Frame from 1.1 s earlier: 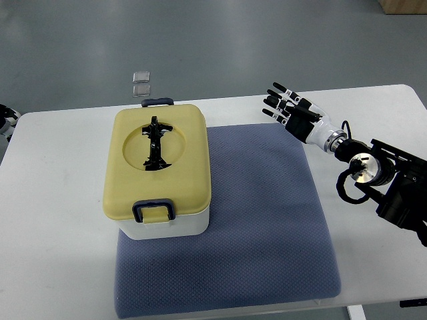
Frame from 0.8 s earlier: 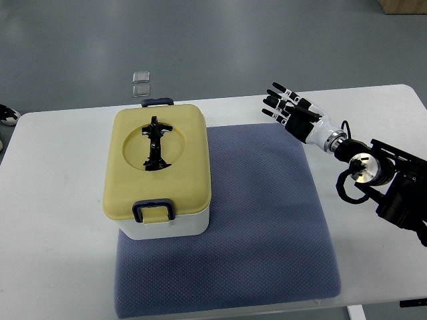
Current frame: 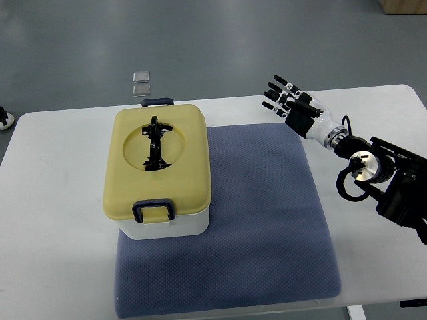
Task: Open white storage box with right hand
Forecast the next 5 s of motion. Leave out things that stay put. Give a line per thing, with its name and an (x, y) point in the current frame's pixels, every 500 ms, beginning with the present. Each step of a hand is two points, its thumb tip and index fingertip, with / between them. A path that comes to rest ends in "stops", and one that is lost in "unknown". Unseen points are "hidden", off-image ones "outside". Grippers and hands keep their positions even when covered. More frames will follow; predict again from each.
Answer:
yellow lid with black handle: (157, 160) (157, 160) (157, 160) (157, 160) (157, 160) (157, 160) (157, 160) (155, 159) (158, 135) (197, 101) (276, 102)
white and black robot hand: (289, 101)/(274, 77) (272, 91)/(264, 58) (225, 89)/(192, 37) (191, 106)/(120, 79) (175, 139)/(106, 134) (174, 143)/(119, 140) (174, 146)/(131, 146) (164, 136)/(145, 141) (169, 104)/(149, 107) (217, 65)/(196, 64) (300, 74)/(280, 71)

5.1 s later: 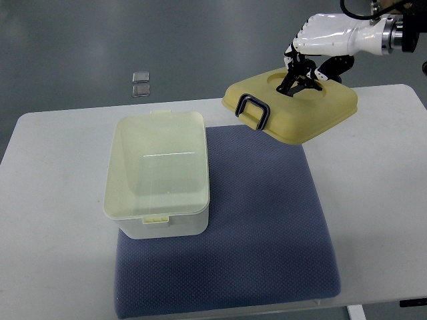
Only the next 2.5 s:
yellow lid with black handle: (291, 103) (284, 148) (276, 168) (270, 171) stops
white and black robot hand: (316, 75)/(296, 72) (304, 124)/(284, 121) (291, 147)/(262, 137) (289, 138)/(245, 99) (275, 93)/(252, 34) (288, 92)/(269, 55)

